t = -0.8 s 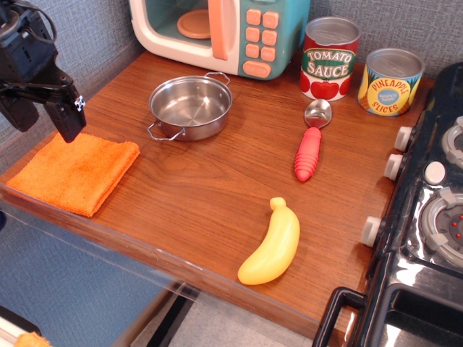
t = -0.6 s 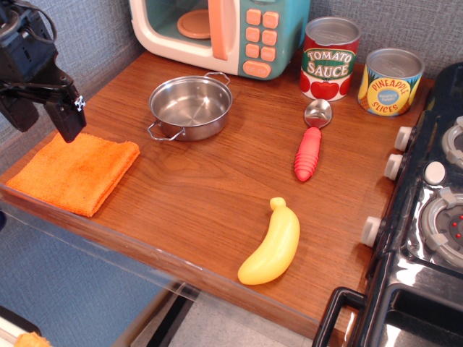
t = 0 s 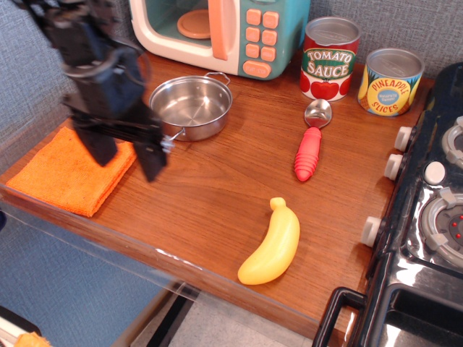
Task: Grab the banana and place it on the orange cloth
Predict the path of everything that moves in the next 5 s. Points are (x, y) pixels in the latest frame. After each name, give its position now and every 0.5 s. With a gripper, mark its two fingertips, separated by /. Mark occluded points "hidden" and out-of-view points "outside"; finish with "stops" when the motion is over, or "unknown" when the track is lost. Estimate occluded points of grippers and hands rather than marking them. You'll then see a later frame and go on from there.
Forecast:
yellow toy banana: (273, 247) (273, 247) (269, 245) (272, 241) (239, 211) (183, 167) (95, 127) (46, 132) (35, 143) (35, 149) (53, 159)
black robot gripper: (103, 165)/(151, 180) (208, 193)/(264, 215) (244, 223)/(297, 249) (264, 234)/(308, 259) (241, 202)/(278, 223) (192, 156)/(226, 173) (102, 116)/(139, 129) (52, 122)/(87, 134) (38, 134)/(72, 145) (35, 138)/(71, 149) (46, 138)/(87, 148)

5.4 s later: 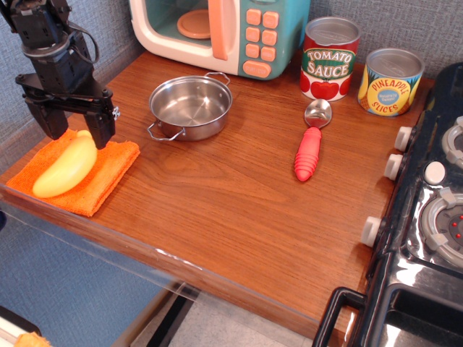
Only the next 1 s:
black robot gripper: (56, 138)/(101, 148) (62, 129)/(109, 141) (67, 124)/(114, 136)

